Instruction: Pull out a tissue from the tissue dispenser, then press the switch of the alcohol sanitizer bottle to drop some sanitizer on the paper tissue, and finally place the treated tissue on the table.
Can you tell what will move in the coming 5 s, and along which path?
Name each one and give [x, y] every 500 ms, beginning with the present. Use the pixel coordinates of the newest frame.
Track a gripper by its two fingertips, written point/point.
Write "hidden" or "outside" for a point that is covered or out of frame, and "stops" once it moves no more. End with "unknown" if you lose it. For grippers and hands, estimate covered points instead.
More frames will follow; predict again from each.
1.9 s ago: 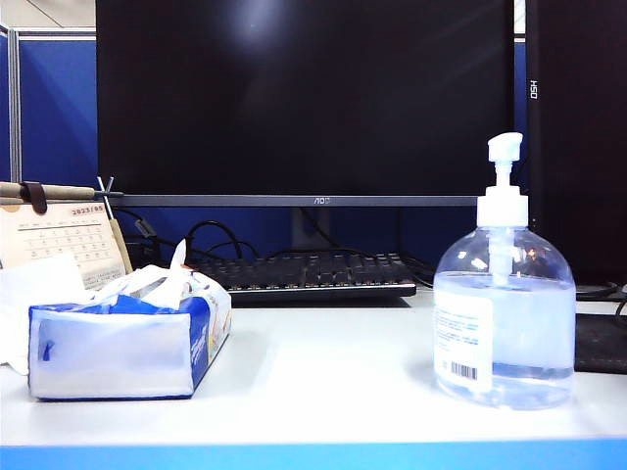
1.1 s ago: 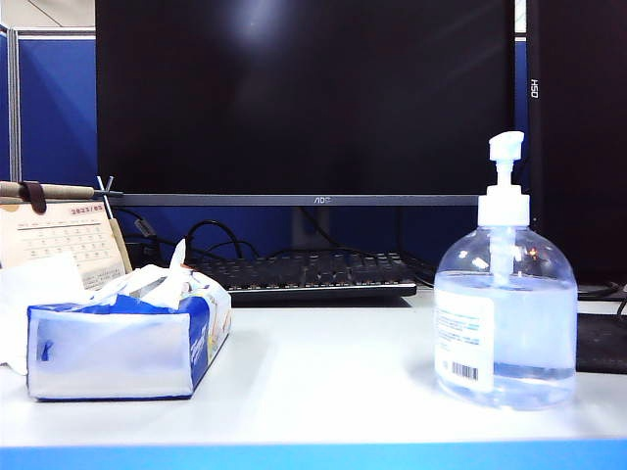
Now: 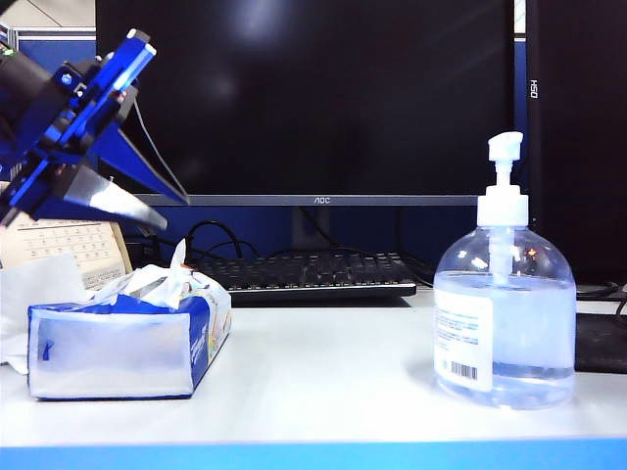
white paper tissue: [165, 284] [166, 285] [166, 285] [165, 288] [169, 288] [171, 292] [171, 293] [175, 292] [179, 291] [253, 191] [297, 107]
blue and white tissue pack: [130, 336] [130, 336] [130, 336] [130, 336] [130, 336] [130, 336] [130, 336] [132, 336] [134, 336] [260, 321] [271, 320]
left gripper: [166, 225]/[188, 203] [160, 267]/[195, 237] [153, 281]/[195, 256] [144, 296]/[185, 272] [158, 290]/[198, 268] [160, 305]/[201, 287] [160, 307]/[201, 287] [165, 313]/[190, 300] [170, 320]/[177, 316] [229, 119]/[235, 113] [286, 22]/[291, 21]

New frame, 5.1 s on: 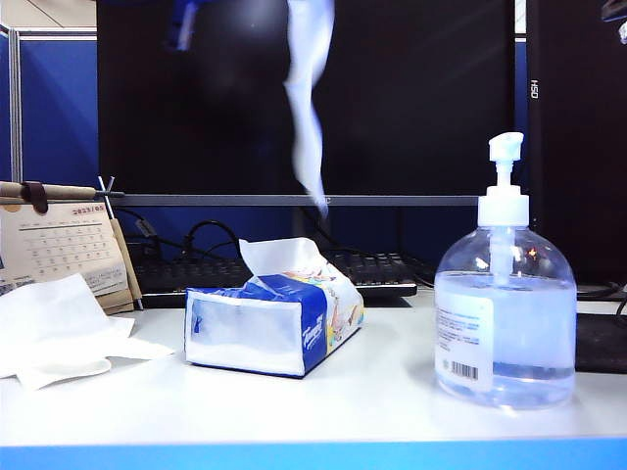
white paper tissue: [308, 88] [385, 118] [462, 148] [502, 173] [524, 186] [504, 188] [487, 255] [482, 241] [478, 251] [475, 259] [471, 260]
clear sanitizer pump bottle: [505, 294] [505, 294] [505, 294] [505, 294] [505, 294] [505, 294] [505, 294] [505, 294] [498, 293] [492, 293] [487, 293]
left gripper: [299, 0]/[304, 0] [369, 0]/[373, 0] [440, 0]/[443, 0] [486, 13]/[488, 9] [511, 34]/[513, 29] [491, 57]/[493, 53] [465, 127]/[468, 123] [466, 112]/[468, 107] [463, 126]/[466, 121] [460, 139]/[463, 133] [459, 143]/[463, 137]
right gripper: [603, 15]/[620, 34] [596, 41]/[611, 62] [588, 66]/[603, 90] [582, 90]/[597, 114] outside [578, 106]/[592, 127] [544, 128]/[557, 147] [538, 160]/[551, 178] [516, 155]/[530, 173] [495, 149]/[508, 168] [477, 144]/[490, 164]

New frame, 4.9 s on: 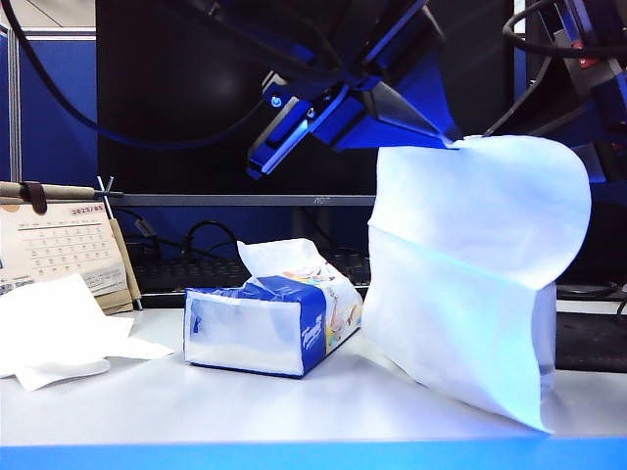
white paper tissue: [471, 266] [469, 224] [448, 219] [432, 222] [431, 250] [456, 251] [492, 244] [486, 282] [490, 280] [487, 277] [484, 276]
left gripper: [458, 150]/[461, 144] [462, 109]/[466, 103] [438, 105]/[443, 98] [409, 114]/[415, 107] [400, 142]/[406, 134] [425, 129]/[432, 121] [462, 104]/[469, 97] [474, 155]/[480, 148] [471, 149]/[476, 142] [465, 147]/[470, 139] [462, 147]/[467, 139]
right gripper: [476, 144]/[490, 164] [483, 141]/[497, 160] [508, 96]/[521, 116] [518, 105]/[531, 124] [518, 110]/[530, 127] [517, 108]/[529, 125] [516, 102]/[529, 120] [513, 106]/[525, 123] [482, 115]/[494, 130] [473, 117]/[484, 132] [520, 120]/[525, 130]

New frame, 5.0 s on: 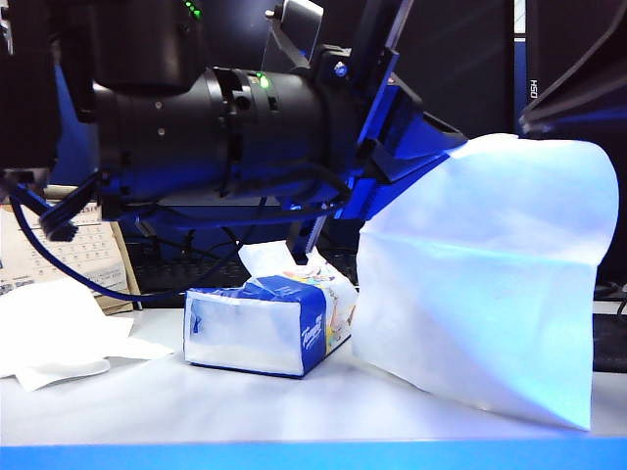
white paper tissue: [484, 276] [484, 276] [484, 276] [484, 276] [462, 275] [451, 274] [448, 272] [453, 273] stops
left gripper: [462, 147]/[467, 139] [463, 146]/[468, 138] [463, 146]/[468, 138] [463, 146]/[468, 138] [435, 150]/[440, 144] [430, 152]/[435, 146] [432, 152]/[437, 146] [439, 151]/[444, 145] stops
right gripper: [520, 119]/[525, 129] [522, 138]/[527, 146] [518, 133]/[523, 141] [508, 136]/[513, 144] [500, 137]/[505, 145] [496, 138]/[501, 146] [494, 133]/[499, 141] [499, 119]/[504, 128] [493, 105]/[498, 114] [474, 115]/[479, 125] [472, 120]/[478, 129]

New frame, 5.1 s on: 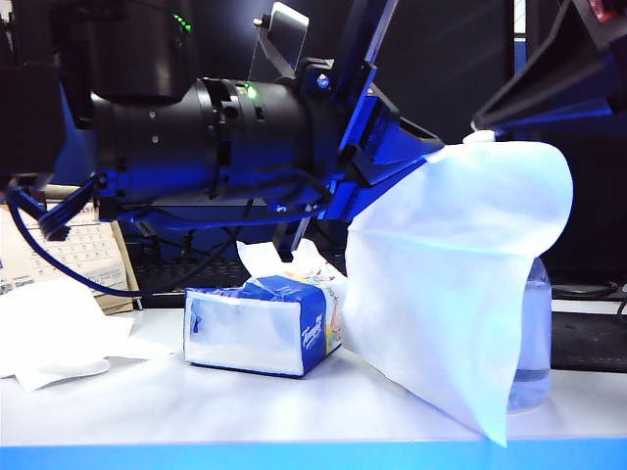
white paper tissue: [455, 275] [447, 277] [443, 279] [439, 274] [410, 248] [355, 193] [255, 101] [131, 79] [37, 236] [7, 279] [0, 314]
clear sanitizer pump bottle: [482, 294] [473, 295] [469, 296] stops
left gripper: [440, 151]/[445, 145] [440, 151]/[445, 145] [436, 151]/[441, 146] [425, 152]/[430, 146] [394, 134]/[399, 128] [331, 96]/[336, 89] [220, 7]/[225, 1] [113, 0]/[118, 0] outside outside outside
right gripper: [472, 120]/[478, 129] [464, 127]/[470, 136] [461, 131]/[467, 140] [459, 121]/[465, 130] [458, 106]/[463, 117] outside outside outside outside outside outside

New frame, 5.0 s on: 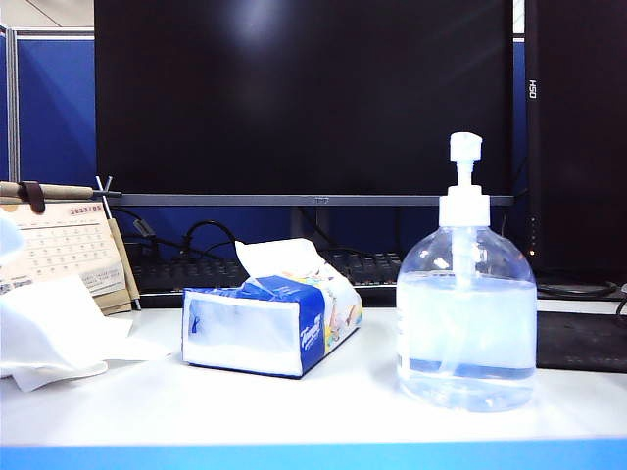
white paper tissue: [0, 313] [15, 344] [14, 353] [10, 374] stops

